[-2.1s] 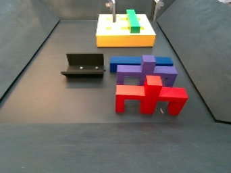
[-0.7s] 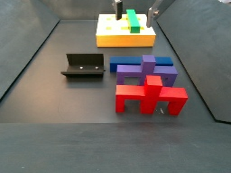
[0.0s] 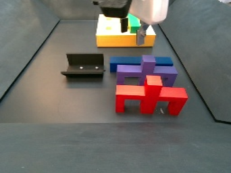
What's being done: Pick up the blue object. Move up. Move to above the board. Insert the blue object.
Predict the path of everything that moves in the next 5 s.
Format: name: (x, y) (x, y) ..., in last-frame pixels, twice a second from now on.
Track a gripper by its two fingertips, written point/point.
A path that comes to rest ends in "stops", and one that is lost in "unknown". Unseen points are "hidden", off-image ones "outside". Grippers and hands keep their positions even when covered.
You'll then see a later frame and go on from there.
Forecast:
gripper: (124, 31)/(138, 43) (132, 33)/(141, 45) (140, 42)/(149, 55) (144, 46)/(152, 60) (146, 52)/(153, 66) (147, 54)/(154, 68) (148, 56)/(155, 70) (149, 60)/(152, 66) stops

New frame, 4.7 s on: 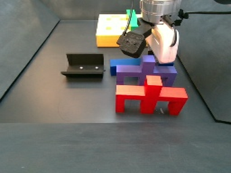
blue rectangular bar: (141, 66) (142, 56) hidden hidden hidden hidden hidden hidden hidden hidden (125, 6)
gripper: (150, 60)/(153, 67) (148, 54)/(152, 61) (157, 21)/(161, 27) outside outside outside outside outside outside outside outside

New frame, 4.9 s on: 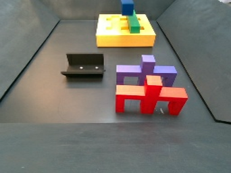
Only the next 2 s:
blue rectangular bar: (127, 4) (120, 13) (117, 18) (116, 19) (115, 20)
gripper: outside (114, 6)/(123, 6) (111, 14)/(120, 14) stops

